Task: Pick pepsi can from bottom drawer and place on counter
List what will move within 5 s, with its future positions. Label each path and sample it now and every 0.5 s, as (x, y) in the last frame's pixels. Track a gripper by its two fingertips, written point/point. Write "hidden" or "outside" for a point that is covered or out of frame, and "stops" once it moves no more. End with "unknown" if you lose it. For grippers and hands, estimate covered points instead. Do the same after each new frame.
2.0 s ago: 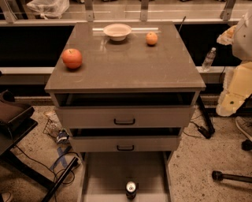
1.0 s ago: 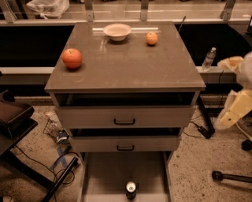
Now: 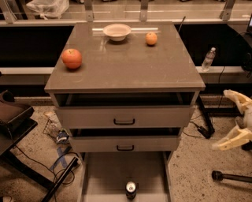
white gripper with yellow fingers: (224, 92)/(213, 147) (218, 101)/(208, 153) (208, 118)/(200, 168) (197, 144)/(195, 194) (194, 151)/(194, 200) (185, 157)/(185, 200) (175, 165)/(176, 200) (169, 170)/(171, 200) (163, 170)/(167, 200) (151, 169)/(155, 200) (144, 170)/(149, 200)

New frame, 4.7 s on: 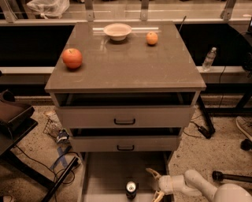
blue pepsi can: (131, 190) (131, 190) (131, 190) (131, 190) (131, 190) (130, 191) (130, 189) (133, 183) (145, 170) (157, 158) (163, 151)
white gripper with yellow fingers: (146, 169)/(152, 200) (143, 170)/(148, 200) (139, 170)/(144, 200) (135, 172)/(137, 200) (131, 177)/(129, 199) (129, 181)/(126, 196) (129, 179)/(126, 195) (132, 173)/(128, 188) (146, 159)/(139, 173) (159, 147)/(151, 160) (165, 139)/(157, 152)

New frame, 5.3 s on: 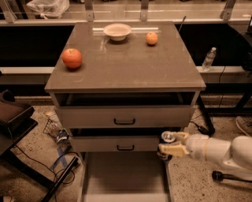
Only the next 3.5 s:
blue pepsi can: (166, 146) (174, 125) (179, 89) (177, 62) (172, 41) (173, 43) (177, 52) (178, 52)
white gripper with yellow fingers: (169, 135)/(159, 147) (177, 114)/(166, 124) (180, 78)/(170, 86) (176, 51)/(166, 58) (171, 30)/(161, 37) (171, 34)/(163, 40) (175, 43)/(168, 50) (176, 44)/(169, 50)

